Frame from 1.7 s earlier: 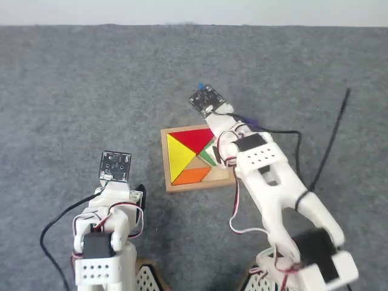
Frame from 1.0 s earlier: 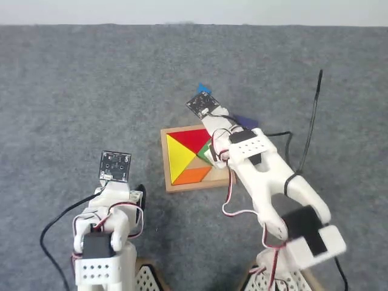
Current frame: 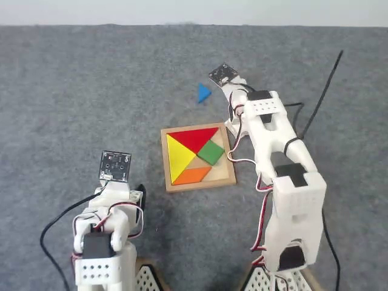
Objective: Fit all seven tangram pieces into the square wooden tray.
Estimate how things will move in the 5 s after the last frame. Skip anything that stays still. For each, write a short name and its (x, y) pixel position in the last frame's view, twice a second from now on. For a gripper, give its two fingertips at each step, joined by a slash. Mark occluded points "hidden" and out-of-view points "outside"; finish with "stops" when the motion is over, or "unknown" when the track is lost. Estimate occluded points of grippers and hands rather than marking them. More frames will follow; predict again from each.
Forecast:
purple triangle: hidden hidden hidden (255, 127) (246, 139) (225, 161) (214, 166) (215, 168) (215, 168) (214, 168) (218, 169)
right gripper: (239, 130)/(256, 119) (242, 129)/(259, 120) (245, 129)/(262, 121) (247, 128)/(263, 122) (237, 138)/(255, 134) (217, 158)/(234, 157) (206, 162)/(223, 165) (207, 161)/(223, 168) stops

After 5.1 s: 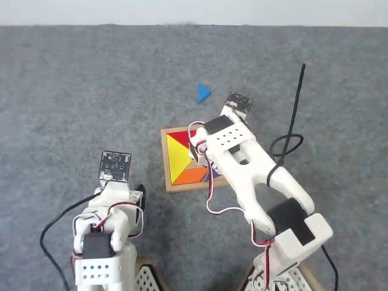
right gripper: (207, 161)/(226, 170) (207, 155)/(220, 153) (210, 157)/(219, 155) (217, 157)/(224, 155) (215, 135)/(224, 133) (206, 113)/(219, 110) (198, 101)/(214, 97) (199, 98)/(215, 95) (199, 96)/(215, 93) (199, 97)/(214, 94) (204, 96)/(218, 93)

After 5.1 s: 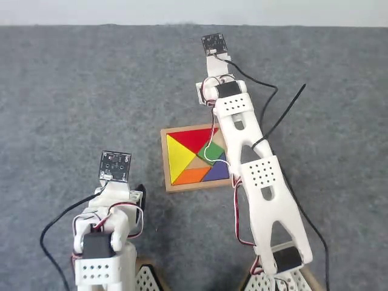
right gripper: (206, 96)/(219, 93) (204, 104)/(218, 100) (209, 106)/(220, 98) (204, 125)/(212, 115) (204, 153)/(207, 140) (204, 150)/(207, 136) (210, 135)/(216, 124) (216, 158)/(223, 150) (218, 159)/(224, 153) (218, 152)/(223, 147) (218, 146)/(223, 141)

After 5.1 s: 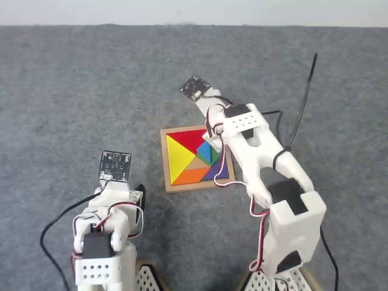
small blue triangle: (206, 151) hidden hidden hidden hidden hidden hidden hidden (216, 138) stops
right gripper: (218, 144)/(223, 140) (202, 159)/(206, 155) (203, 161)/(207, 156) (209, 152)/(213, 148) (213, 149)/(217, 145) (217, 149)/(221, 145) (220, 150)/(224, 145) (226, 152)/(230, 148) (232, 155)/(236, 152) (246, 171)/(251, 167) (260, 187)/(266, 183)

